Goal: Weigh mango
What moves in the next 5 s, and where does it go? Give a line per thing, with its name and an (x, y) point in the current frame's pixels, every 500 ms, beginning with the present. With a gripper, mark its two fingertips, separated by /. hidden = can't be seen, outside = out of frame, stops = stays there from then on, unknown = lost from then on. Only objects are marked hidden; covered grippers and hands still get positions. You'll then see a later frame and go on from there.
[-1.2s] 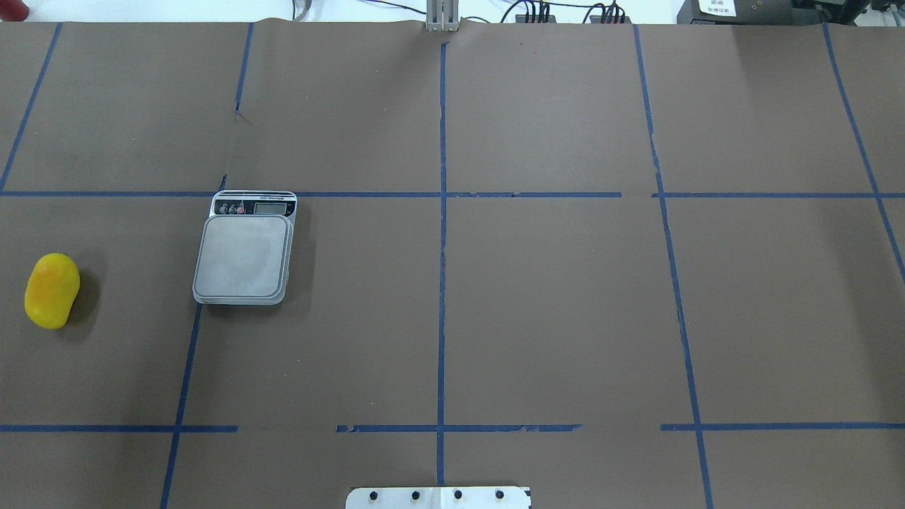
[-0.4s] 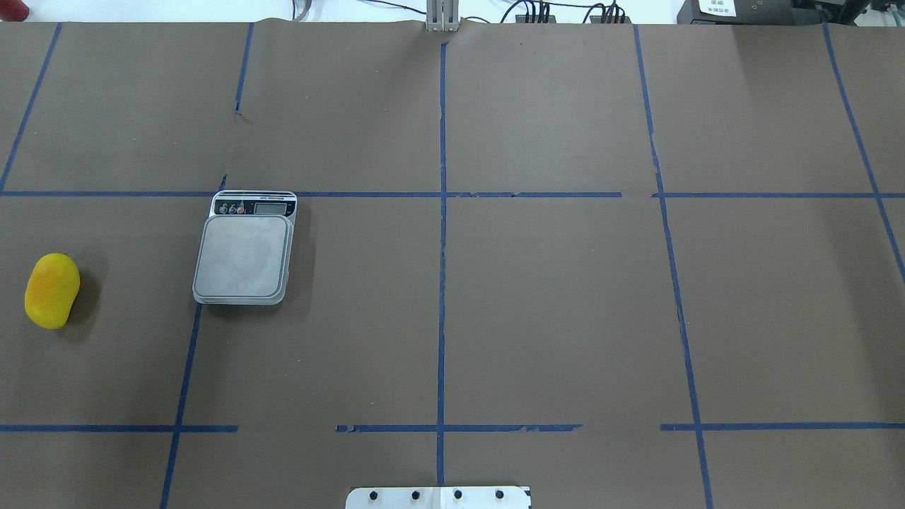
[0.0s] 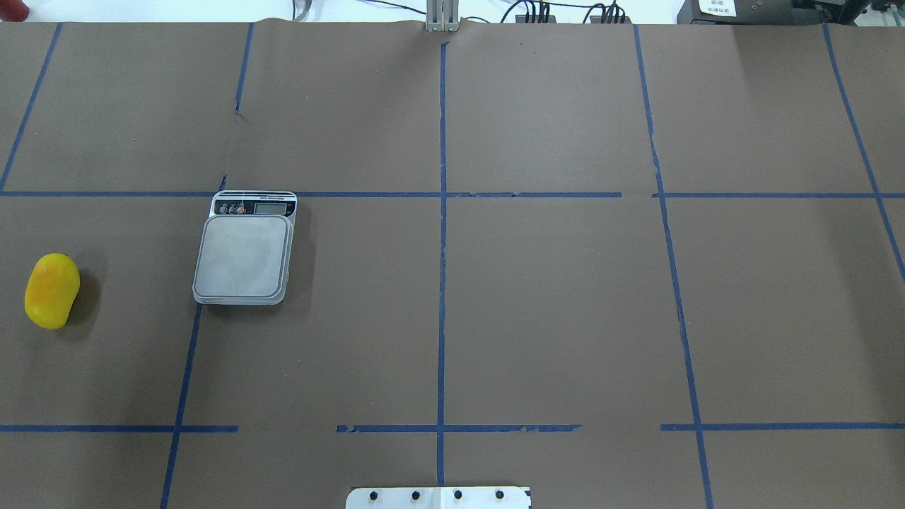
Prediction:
yellow mango: (51, 290) (51, 290) (51, 290) (51, 290) (55, 288) (96, 263) (178, 220) (225, 238) (234, 243) stops
robot's left gripper: outside outside/(0, 241) outside/(46, 261) (16, 276)/(67, 280) (31, 282)/(78, 286) (76, 259)/(109, 261) (169, 212)/(203, 210) (213, 236)/(246, 235) (218, 241)/(252, 240) (181, 210)/(232, 210) outside/(28, 135)

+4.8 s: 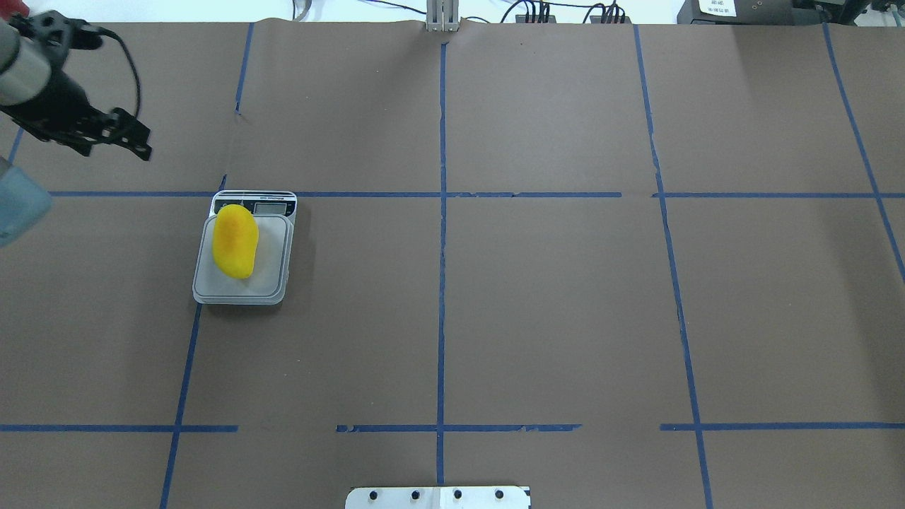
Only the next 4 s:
robot's left gripper: (84, 150)/(139, 156) outside outside outside outside outside outside stops

